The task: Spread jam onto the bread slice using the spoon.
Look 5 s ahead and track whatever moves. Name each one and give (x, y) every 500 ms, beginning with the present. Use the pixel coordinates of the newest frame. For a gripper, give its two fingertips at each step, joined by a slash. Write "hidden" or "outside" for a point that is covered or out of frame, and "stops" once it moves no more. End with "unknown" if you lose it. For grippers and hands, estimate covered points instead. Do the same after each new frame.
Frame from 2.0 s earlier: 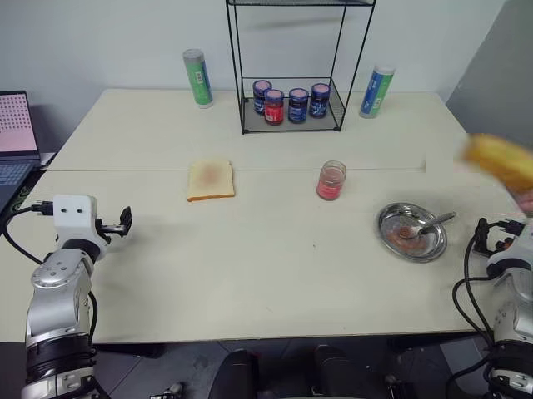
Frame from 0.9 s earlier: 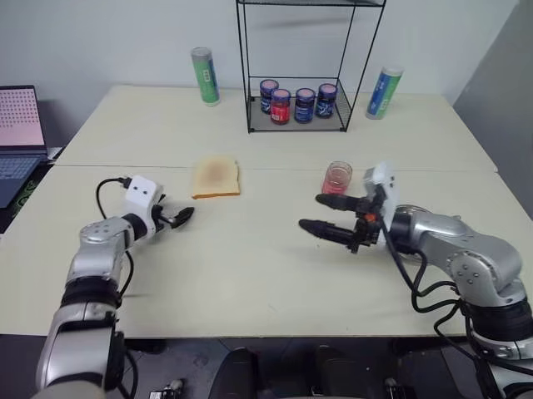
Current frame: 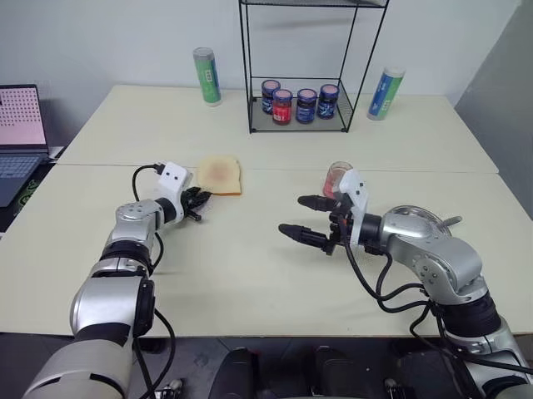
bread slice: (219, 176) (229, 183) (280, 246) (292, 246) (295, 247) (290, 248) (284, 250) (282, 250) (284, 250) (286, 249) (288, 249)
metal spoon: (431, 228) (431, 228) (429, 228) (429, 227) (430, 228) (422, 225) (414, 222) (409, 221) (409, 211) (394, 182) (357, 145)
open glass jar of red jam: (338, 181) (338, 181) (338, 181) (336, 181) (337, 181) (329, 181) (322, 181) (319, 180) (321, 180) (326, 180) (330, 180)
left gripper: (201, 188)/(212, 193) (217, 199)/(225, 204) (263, 261)/(268, 271) (265, 254)/(272, 274) (256, 236)/(263, 277) (283, 225)/(291, 267) (311, 214)/(319, 258) (320, 209)/(328, 253) (310, 206)/(319, 249) (294, 194)/(309, 232) (283, 173)/(307, 202)
right gripper: (278, 227)/(297, 199) (295, 223)/(315, 198) (339, 239)/(359, 214) (359, 229)/(382, 211) (421, 202)/(446, 202) (424, 200)/(440, 198) (427, 197)/(433, 194) (425, 204)/(424, 196) (425, 192)/(424, 184) (410, 155)/(411, 148) (371, 114)/(372, 107)

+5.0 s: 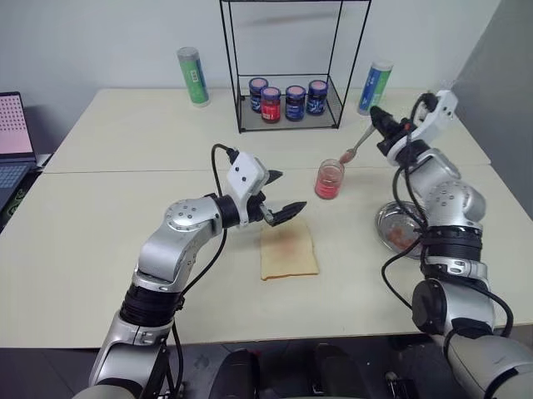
metal spoon: (357, 145) (336, 158) (334, 171) (339, 171) (344, 164) (351, 156) (342, 145) (290, 204) (291, 223) (292, 225) (290, 236)
left gripper: (283, 173)/(307, 202) (278, 170)/(303, 199) (276, 174)/(301, 203) (274, 172)/(299, 201) (273, 175)/(296, 206) (277, 168)/(299, 200) (272, 158)/(293, 194) (235, 243)/(258, 275) (229, 258)/(253, 294) (229, 254)/(252, 291) (230, 248)/(252, 285)
right gripper: (371, 114)/(372, 107) (331, 126)/(335, 121) (332, 146)/(336, 142) (345, 148)/(347, 142) (359, 141)/(360, 135) (372, 135)/(374, 128) (366, 124)/(369, 117) (300, 163)/(301, 158) (288, 183)/(290, 179) (292, 188)/(293, 183) (298, 202)/(300, 197)

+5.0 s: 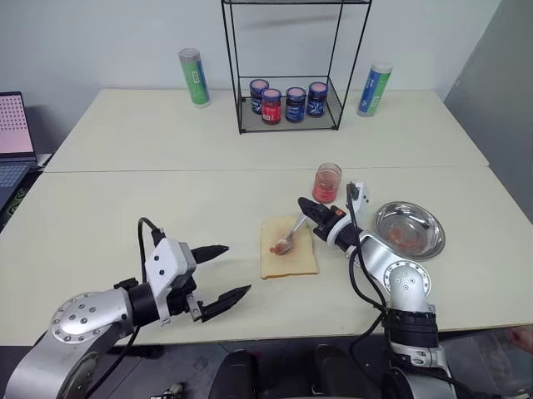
metal spoon: (290, 236) (307, 234) (284, 233) (285, 235) (303, 229) (293, 235) (300, 239) (317, 219) (349, 210) (383, 216) (410, 221)
left gripper: (230, 248)/(252, 285) (231, 247)/(253, 284) (232, 248)/(253, 284) (230, 249)/(253, 285) (234, 245)/(257, 283) (241, 247)/(260, 286) (240, 253)/(259, 292) (250, 228)/(266, 271) (285, 213)/(296, 260) (322, 214)/(330, 260) (354, 215)/(358, 261)
right gripper: (298, 202)/(300, 197) (315, 202)/(316, 198) (291, 196)/(292, 192) (291, 200)/(292, 196) (310, 195)/(311, 191) (298, 200)/(299, 195) (305, 205)/(306, 201) (328, 184)/(330, 179) (365, 176)/(367, 171) (403, 190)/(404, 185) (431, 199)/(432, 193)

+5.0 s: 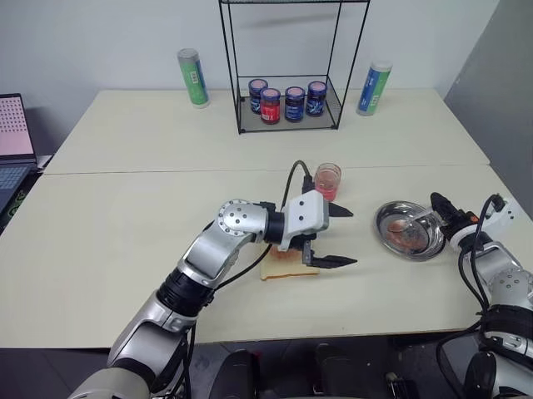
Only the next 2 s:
left gripper: (354, 215)/(358, 261) (349, 214)/(354, 259) (349, 214)/(354, 259) (349, 212)/(354, 257) (268, 196)/(280, 235)
right gripper: (431, 199)/(432, 193) (439, 199)/(441, 193) (440, 202)/(441, 195) (441, 203)/(443, 195) (474, 170)/(478, 165)

